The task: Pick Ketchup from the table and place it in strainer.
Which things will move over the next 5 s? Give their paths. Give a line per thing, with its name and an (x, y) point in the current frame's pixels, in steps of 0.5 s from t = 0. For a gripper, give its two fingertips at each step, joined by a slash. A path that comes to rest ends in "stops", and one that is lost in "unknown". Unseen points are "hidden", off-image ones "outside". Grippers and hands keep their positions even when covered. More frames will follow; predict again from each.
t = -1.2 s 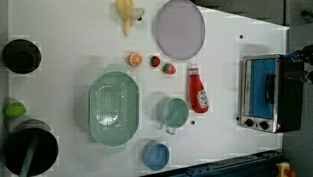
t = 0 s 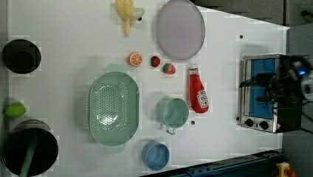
red ketchup bottle: (198, 91) (198, 91) (198, 91) (197, 90) (196, 89) (203, 90) (208, 90) (202, 86) (165, 99) (118, 117) (109, 113)
black robot gripper: (240, 86)/(256, 99) (222, 91)/(237, 99) (204, 97)/(218, 100) (192, 100)/(206, 100) (190, 98)/(203, 99) (198, 98)/(210, 98) (202, 100)/(216, 100) (195, 98)/(210, 99) (157, 111)/(172, 113) (109, 128)/(126, 130) (102, 122)/(117, 122)

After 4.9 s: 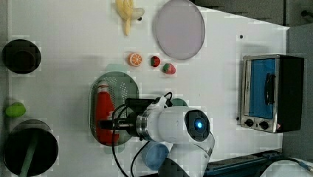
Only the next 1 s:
red ketchup bottle: (106, 115) (111, 112) (110, 112)
black robot gripper: (99, 124)/(114, 125) (129, 111)/(149, 117) (190, 96)/(212, 111)

